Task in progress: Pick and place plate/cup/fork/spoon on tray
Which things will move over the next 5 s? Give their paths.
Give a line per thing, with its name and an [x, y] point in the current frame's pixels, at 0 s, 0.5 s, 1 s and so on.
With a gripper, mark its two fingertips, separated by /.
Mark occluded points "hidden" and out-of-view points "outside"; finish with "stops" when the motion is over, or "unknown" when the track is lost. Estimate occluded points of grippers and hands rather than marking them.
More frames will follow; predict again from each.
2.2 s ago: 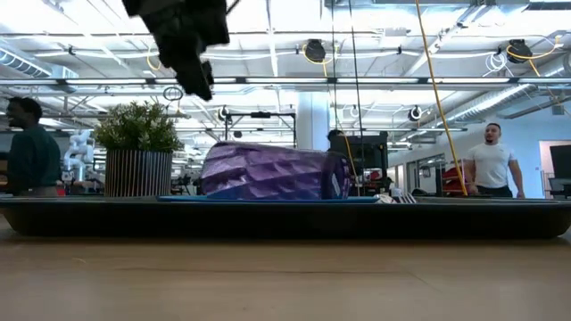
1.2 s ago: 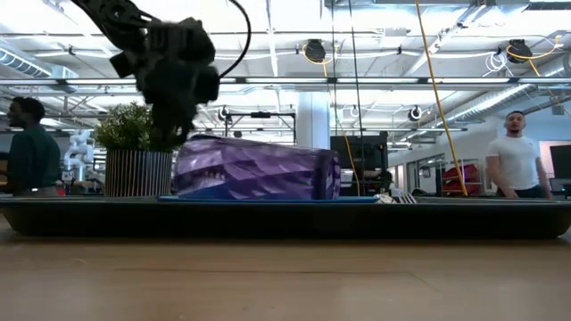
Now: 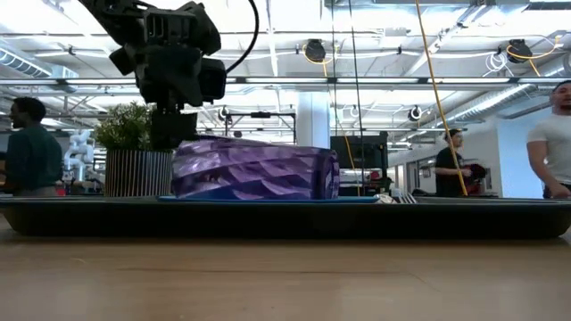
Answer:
purple faceted cup: [255, 170] [267, 170] [267, 169] [282, 169] [283, 168] [284, 156] [274, 118] [198, 118] [157, 177] [161, 177] [165, 177]
blue plate: [269, 201] [269, 201] [269, 201] [276, 201] [279, 201] [280, 201] [281, 201] [285, 201] [303, 201] [308, 201] [314, 201]
robot's left gripper: [198, 141]/[199, 107] [213, 146]/[215, 112] [208, 144]/[209, 108] [233, 137]/[234, 103] [225, 132]/[225, 128] [223, 123]/[223, 123] [235, 57]/[235, 57] [189, 48]/[189, 48] [173, 74]/[173, 74] [184, 95]/[180, 89] [193, 154]/[183, 141]

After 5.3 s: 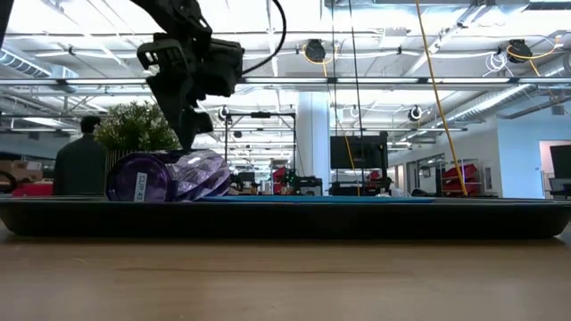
purple faceted cup: [168, 177] [164, 176] [160, 175] [158, 175] [161, 175] [176, 165] [183, 141] [165, 137] [167, 153] [177, 155] [180, 155]
blue plate: [318, 201] [325, 201] [331, 201] [333, 201] [336, 201] [345, 201] stops
robot's left gripper: [187, 148]/[175, 129] [180, 168]/[173, 153] [178, 145]/[170, 125] [174, 154]/[163, 136] [167, 160]/[159, 138] [168, 149]/[166, 139] [162, 105]/[162, 104] [156, 108]/[155, 107] [156, 135]/[155, 135] [160, 136]/[158, 136] [167, 139]/[161, 138]

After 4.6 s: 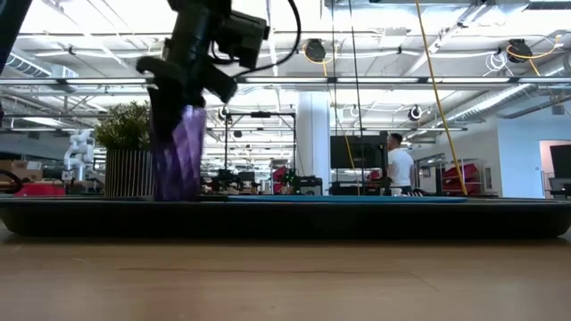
blue plate: [346, 201] [346, 201] [346, 201] [346, 201] [346, 201] [346, 201] [346, 200] [337, 199] [307, 197] [288, 200] [285, 201]
robot's left gripper: [163, 140]/[160, 139] [164, 138]/[156, 137] [167, 134]/[160, 133] [194, 107]/[190, 106] [262, 61]/[258, 56] [286, 137]/[284, 138] [278, 165]/[276, 166] [263, 210]/[261, 217] [233, 209]/[228, 216] [228, 176]/[224, 182] [243, 172]/[239, 173]

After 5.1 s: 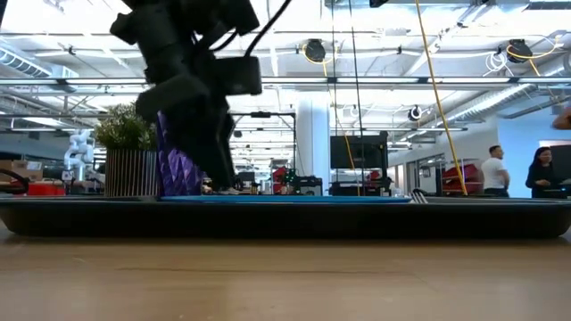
blue plate: [285, 201] [285, 201] [273, 201] [271, 201] [260, 201] [255, 201] stops
robot's left gripper: [235, 185]/[229, 188] [225, 204]/[219, 212] [210, 206]/[203, 214] [208, 206]/[201, 215] [214, 177]/[208, 182] [232, 154]/[226, 158] [309, 83]/[307, 81] outside outside outside outside
robot's right gripper: outside outside outside outside outside outside [346, 72]/[352, 81] [382, 111]/[396, 124] [314, 70]/[320, 88] [300, 90]/[308, 106] [365, 138]/[384, 143]

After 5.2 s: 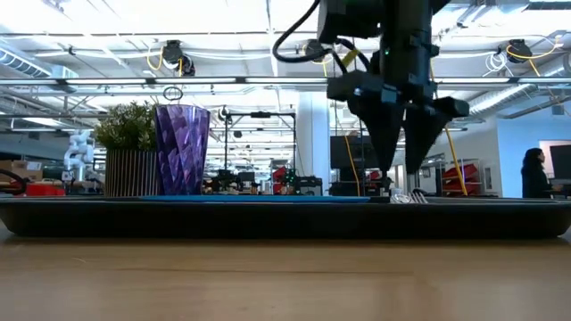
purple faceted cup: [182, 155] [182, 155] [182, 155] [181, 155] [175, 155] [170, 155] [161, 155] [155, 155] stops
blue plate: [255, 201] [255, 201] [255, 201] [253, 201] [244, 201] [234, 201] [218, 201] [207, 201] stops
black tray: [285, 218] [285, 218] [285, 218] [283, 219] [273, 219] [263, 219] [248, 219] [237, 219] stops
metal fork: [418, 199] [418, 199] [418, 199] [417, 199] [412, 199] [407, 200] hidden hidden [393, 200] stops
metal spoon: [401, 200] [401, 200] [401, 200] [401, 200] [396, 200] [391, 200] [378, 200] [367, 200] [361, 200] stops
robot's right gripper: [395, 166]/[418, 166] [413, 198]/[438, 195] [402, 199]/[427, 198] [404, 199]/[428, 197] [406, 209]/[430, 207] [395, 211]/[420, 213] [375, 206]/[401, 211] [359, 201]/[384, 208] [352, 197]/[377, 206] stops

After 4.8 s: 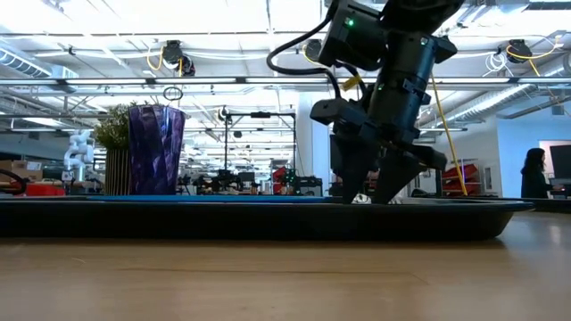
robot's right gripper: [354, 200]/[378, 206] [357, 201]/[380, 207] [348, 198]/[372, 205] [350, 198]/[374, 206] [340, 194]/[363, 203] [334, 155]/[355, 166] [347, 166]/[369, 174] [378, 175]/[401, 181] [384, 179]/[404, 179] [385, 196]/[406, 197] [381, 194]/[402, 196]

